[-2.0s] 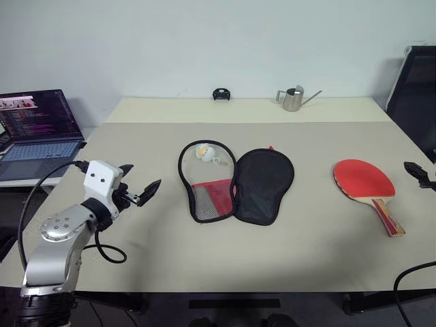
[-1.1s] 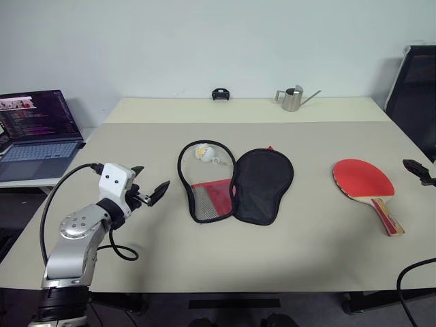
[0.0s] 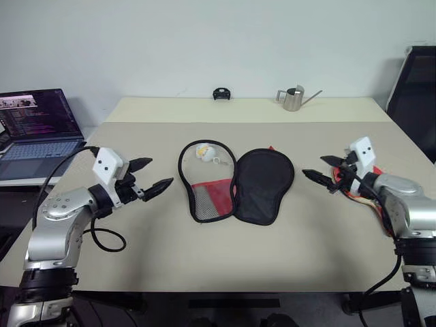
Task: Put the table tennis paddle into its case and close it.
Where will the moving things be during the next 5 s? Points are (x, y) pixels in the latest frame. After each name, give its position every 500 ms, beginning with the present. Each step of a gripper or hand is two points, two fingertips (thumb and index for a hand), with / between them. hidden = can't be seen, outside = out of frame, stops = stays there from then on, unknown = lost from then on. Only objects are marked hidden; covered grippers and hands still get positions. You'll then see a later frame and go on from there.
red and black paddle case: (236, 183) (236, 183) (236, 183) (235, 183) (235, 182) (238, 180) (244, 179) stops
left gripper: (153, 159)/(174, 178) (178, 162)/(190, 185) (189, 161)/(199, 185) (190, 161)/(201, 185) (189, 161)/(200, 185) (189, 162)/(200, 186) (190, 161)/(202, 186) (193, 161)/(203, 186) (206, 166)/(217, 191) (247, 157)/(254, 189) (251, 160)/(257, 193)
right gripper: (302, 170)/(320, 157) (277, 191)/(294, 180) (270, 199)/(283, 186) (265, 202)/(276, 192) (272, 197)/(276, 193) (282, 192)/(285, 188) (289, 185)/(293, 178) (291, 181)/(296, 168) (326, 180)/(337, 168) (367, 210)/(376, 196) (373, 209)/(384, 193)

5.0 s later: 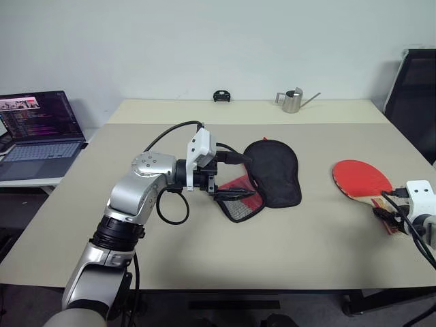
red table tennis paddle: (367, 189) (364, 188) (361, 187) (331, 178) (293, 168) (271, 162) (271, 164) (270, 166) (271, 166) (274, 166) (275, 166)
left gripper: (251, 160)/(257, 193) (244, 157)/(251, 189) (236, 154)/(245, 185) (220, 151)/(230, 180) (209, 151)/(221, 178) (203, 151)/(216, 177) (203, 151)/(216, 177) (204, 151)/(217, 178) (189, 151)/(205, 174) (167, 153)/(187, 167) (180, 168)/(199, 179)
right gripper: (373, 209)/(384, 193) (370, 207)/(379, 196) (367, 206)/(375, 198) (336, 198)/(344, 192) (298, 189)/(307, 185) (276, 185)/(286, 181) (276, 186)/(286, 182) (275, 187)/(286, 183) (263, 181)/(287, 169) (283, 173)/(301, 151) (293, 170)/(309, 144)

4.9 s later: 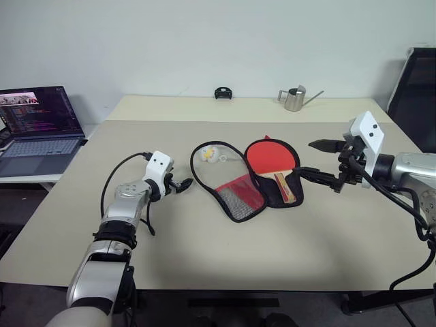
red table tennis paddle: (274, 166) (280, 167) (280, 167) (280, 167) (277, 167) (275, 166) (270, 166) (266, 166) (265, 167) (265, 171) (267, 187)
red and black paddle case: (247, 179) (254, 177) (278, 164) (279, 171) (276, 171) (274, 171) (269, 171) (265, 171) (265, 171) (265, 177) (267, 194)
left gripper: (174, 168)/(193, 179) (206, 168)/(225, 178) (254, 137)/(273, 152) (257, 148)/(275, 163) (217, 139)/(229, 157) (211, 138)/(224, 158) (208, 140)/(220, 160) (203, 143)/(216, 164) (194, 157)/(206, 177) (189, 172)/(198, 195) (199, 194)/(203, 222)
right gripper: (292, 170)/(308, 144) (296, 170)/(313, 144) (308, 167)/(327, 144) (310, 166)/(331, 146) (296, 164)/(317, 156) (290, 171)/(306, 160) (284, 176)/(295, 166) (279, 179)/(285, 175) (279, 179)/(284, 177) (281, 184)/(285, 182) (284, 203)/(288, 201)

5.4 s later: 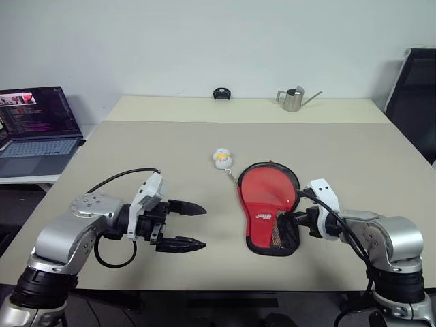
red table tennis paddle: (269, 200) (273, 212) (277, 219) (280, 220) (280, 221) (278, 221) (277, 221) stops
red and black paddle case: (269, 208) (273, 220) (278, 228) (281, 229) (280, 230) (279, 230) (278, 230) (278, 230) (276, 229) stops
white duck keychain: (222, 159) (228, 166) (233, 170) (235, 171) (235, 171) (233, 171) stops
left gripper: (207, 212)/(206, 245) (208, 216)/(205, 250) (208, 217)/(205, 253) (209, 218)/(205, 253) (209, 219)/(206, 254) (210, 220)/(208, 255) (212, 201)/(214, 232) (209, 177)/(219, 201) (212, 160)/(226, 177) (220, 154)/(237, 165) (225, 162)/(240, 172)
right gripper: (286, 219)/(290, 216) (292, 232)/(296, 229) (298, 239)/(302, 236) (300, 240)/(305, 237) (299, 243)/(313, 237) (295, 243)/(315, 233) (281, 225)/(300, 211) (260, 207)/(278, 192) (254, 206)/(273, 193) stops

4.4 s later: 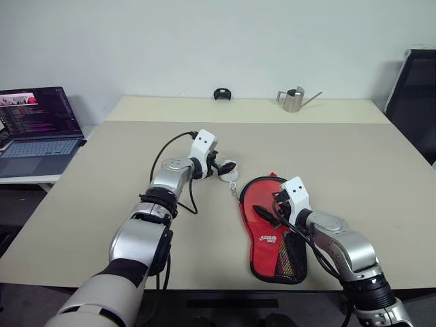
white duck keychain: (229, 171) (230, 171) (232, 170) (224, 172) (216, 178) (224, 176) (244, 168) (240, 162) (250, 157) hidden hidden
left gripper: (219, 153)/(236, 164) (224, 161)/(239, 170) (229, 169)/(242, 176) (223, 172)/(230, 176) (215, 178)/(222, 182) (223, 178)/(229, 182) (241, 170)/(247, 174) (238, 163)/(244, 167) (248, 157)/(254, 161) (262, 153)/(268, 158) (268, 150)/(274, 155)
right gripper: (252, 205)/(272, 193) (251, 204)/(271, 194) (251, 204)/(271, 194) (252, 204)/(272, 194) (246, 206)/(264, 194) (247, 207)/(266, 193) (248, 211)/(267, 196) (249, 214)/(268, 199) (254, 218)/(273, 206) (259, 225)/(279, 217) (262, 232)/(281, 225)
hand on the left: outside outside outside outside outside outside outside outside (32, 116)/(44, 140) (58, 108)/(70, 132) (87, 102)/(97, 125)

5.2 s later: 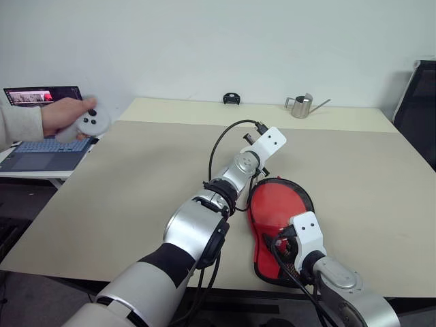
red table tennis paddle: (281, 223) (279, 224) (277, 223) (270, 222) (276, 224) (278, 224) (279, 223) (281, 224) stops
red and black paddle case: (281, 232) (279, 232) (277, 232) (270, 230) (277, 231) (278, 232) (279, 232) stops
white duck keychain: hidden hidden hidden (263, 166) (270, 167) (271, 166) (271, 165) (273, 165) stops
left gripper: (268, 149)/(274, 153) (277, 157)/(282, 163) (270, 157)/(283, 170) (245, 142)/(263, 153) (231, 167)/(246, 186) (242, 181)/(254, 203) (268, 189)/(278, 214) (273, 195)/(282, 220) (277, 194)/(285, 219) stops
right gripper: (262, 234)/(281, 227) (260, 235)/(279, 228) (258, 234)/(277, 228) (254, 227)/(273, 219) (269, 223)/(289, 209) (289, 222)/(307, 205) (306, 219)/(323, 202) (303, 214)/(322, 196) (300, 199)/(318, 182) (293, 167)/(314, 156) (270, 153)/(290, 147)
hand on the left: (95, 101)/(104, 124) (99, 137)/(112, 153) (70, 132)/(87, 155) outside outside outside outside outside outside outside outside

